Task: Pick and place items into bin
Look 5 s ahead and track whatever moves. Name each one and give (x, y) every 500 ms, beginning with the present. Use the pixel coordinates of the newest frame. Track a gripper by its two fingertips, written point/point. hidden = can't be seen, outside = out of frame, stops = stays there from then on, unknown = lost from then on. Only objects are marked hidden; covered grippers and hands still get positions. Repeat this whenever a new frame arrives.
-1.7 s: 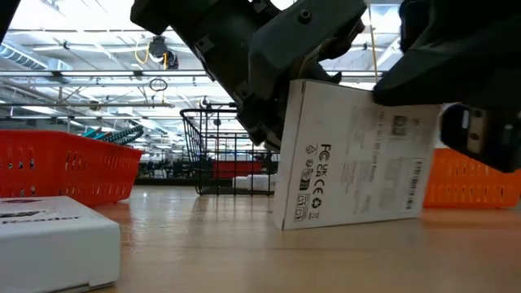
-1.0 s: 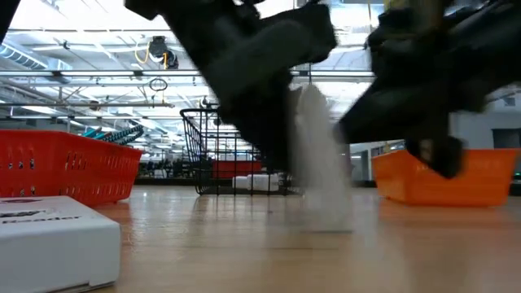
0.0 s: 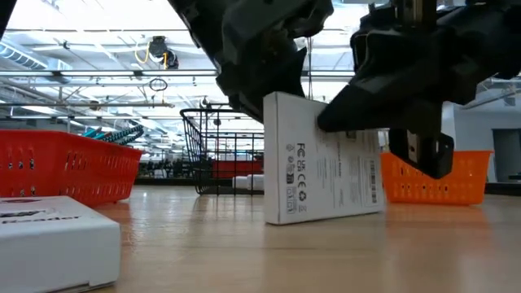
white and green card reader box: (323, 159) (322, 159) (321, 159) (321, 159) (321, 159) (321, 159) (321, 159) (317, 161) (377, 134) (395, 129) (414, 123)
orange plastic basket: (435, 177) (435, 177) (435, 177) (435, 177) (435, 177) (435, 177) (435, 177) (435, 177) (435, 177) (456, 177) (477, 177)
robot's left gripper: (317, 148)/(319, 148) (316, 150)/(318, 150) (305, 155)/(307, 155) (299, 141)/(300, 141) (293, 146)/(295, 145) (296, 144)/(298, 144) (299, 142)/(301, 142) (301, 141)/(303, 140) (293, 145)/(294, 145) (297, 142)/(298, 143) (307, 136)/(308, 136)
robot's right gripper: (320, 123)/(321, 124) (313, 81)/(313, 87) (331, 57)/(331, 71) outside (344, 25)/(339, 35) (347, 73)/(321, 90) (355, 120)/(329, 127) (350, 132)/(346, 134) (391, 95)/(389, 101) (431, 72)/(433, 77) (440, 91)/(444, 94)

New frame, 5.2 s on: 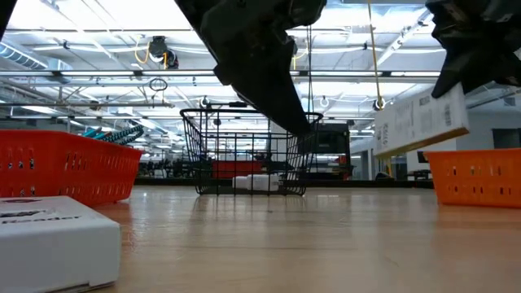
white and green card reader box: (421, 120) (441, 127) (460, 134) (478, 141) (489, 144) (495, 146) hidden hidden hidden hidden hidden
robot's left gripper: (308, 135)/(310, 135) (319, 128)/(320, 127) (319, 129)/(320, 129) (319, 134)/(320, 134) (310, 140)/(310, 139) (309, 140)/(310, 140) (309, 140)/(310, 140) (267, 164)/(266, 163) (261, 154)/(261, 152) (257, 153)/(257, 151) (175, 140)/(169, 135)
robot's right gripper: (441, 91)/(444, 94) (491, 61)/(491, 64) outside (508, 100)/(503, 105) outside outside/(519, 106) outside/(517, 105) outside/(382, 0) outside outside outside

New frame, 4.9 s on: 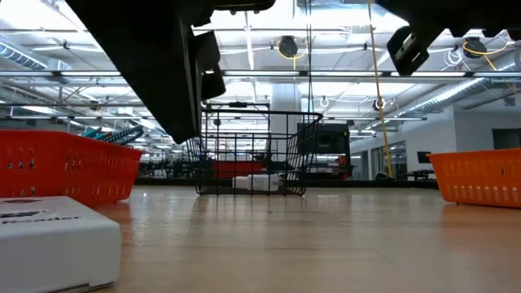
white and green card reader box: (45, 243) (45, 243) (45, 243) (115, 235) (185, 226) (256, 217) (276, 215) (288, 213) (300, 211) (308, 209) (310, 208)
robot's left gripper: (192, 141)/(187, 136) (39, 131)/(21, 120) outside outside (33, 237)/(17, 237) (239, 202)/(237, 201) (264, 154)/(263, 151) (248, 144)/(246, 142) (230, 212)/(228, 213) (232, 215)/(231, 216) (263, 190)/(263, 191)
robot's right gripper: outside outside outside outside outside outside (364, 8)/(364, 8) (366, 68)/(366, 68) (383, 180)/(383, 180) (380, 221)/(380, 221) (382, 220)/(382, 220)

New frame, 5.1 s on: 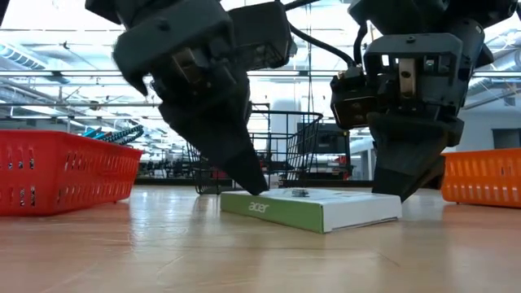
white and green card reader box: (311, 208) (313, 208) (295, 185) (284, 162) (287, 158) (293, 157) stops
robot's left gripper: (264, 197)/(264, 198) (244, 233)/(244, 233) (241, 233)/(241, 233) (249, 230)/(250, 231) (257, 219)/(258, 220) (259, 216)/(261, 217) (267, 207)/(269, 208) (270, 203)/(272, 204) (271, 202)/(273, 202) (266, 194)/(268, 195) (198, 193)/(197, 195)
robot's right gripper: (382, 219)/(382, 219) (353, 192)/(353, 192) (315, 140)/(315, 140) (276, 108)/(276, 108) (288, 104)/(288, 104) (296, 63)/(298, 96) (278, 69)/(280, 110) (272, 48)/(272, 92) (294, 29)/(295, 73) (299, 49)/(311, 78) (273, 64)/(290, 93)

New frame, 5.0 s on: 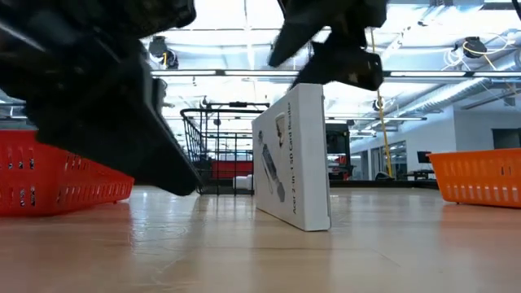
white and green card reader box: (291, 158) (312, 177) (346, 207) (349, 207) (345, 206) (342, 206) (340, 207) (339, 207) (333, 204) (318, 194) (315, 183)
robot's left gripper: (198, 193)/(197, 195) (187, 176)/(186, 177) (225, 173)/(226, 174) (294, 164)/(296, 164) (284, 211)/(286, 211) (258, 230)/(261, 232) (253, 243)/(255, 244) (251, 250)/(253, 252) (241, 243)/(243, 245) (224, 233)/(225, 234) (231, 234)/(232, 235)
robot's right gripper: (273, 64)/(290, 93) (254, 98)/(274, 122) (282, 144)/(301, 157) (391, 160)/(403, 163) (401, 208)/(414, 210) (394, 179)/(409, 202) (388, 176)/(402, 204) (363, 142)/(375, 176) (377, 193)/(394, 217) (335, 213)/(353, 240) (292, 170)/(307, 201)

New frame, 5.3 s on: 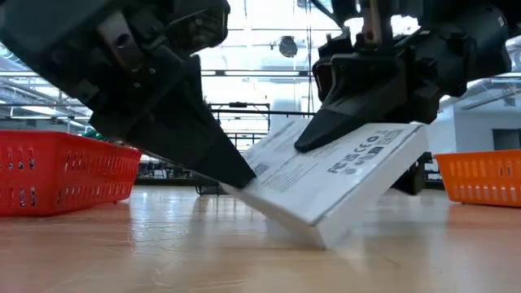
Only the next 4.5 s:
white and green card reader box: (324, 175) (414, 116) (489, 78) (500, 124) (502, 146) (498, 153) (501, 152) hidden hidden hidden
orange plastic basket: (497, 177) (497, 177) (497, 177) (497, 177) (490, 177) (478, 177) stops
robot's left gripper: (234, 209)/(235, 210) (241, 155)/(242, 154) (278, 137)/(279, 134) (295, 143)/(298, 140) (293, 142)/(296, 139) (293, 139)/(295, 135) (295, 139)/(297, 136) (294, 140)/(296, 137) (288, 87)/(288, 83) outside
robot's right gripper: (300, 154)/(304, 164) (434, 63)/(433, 71) (510, 73)/(505, 76) (519, 114)/(507, 113) (505, 133)/(495, 130) outside/(485, 129) (518, 92)/(463, 83) (501, 68)/(443, 68) outside outside

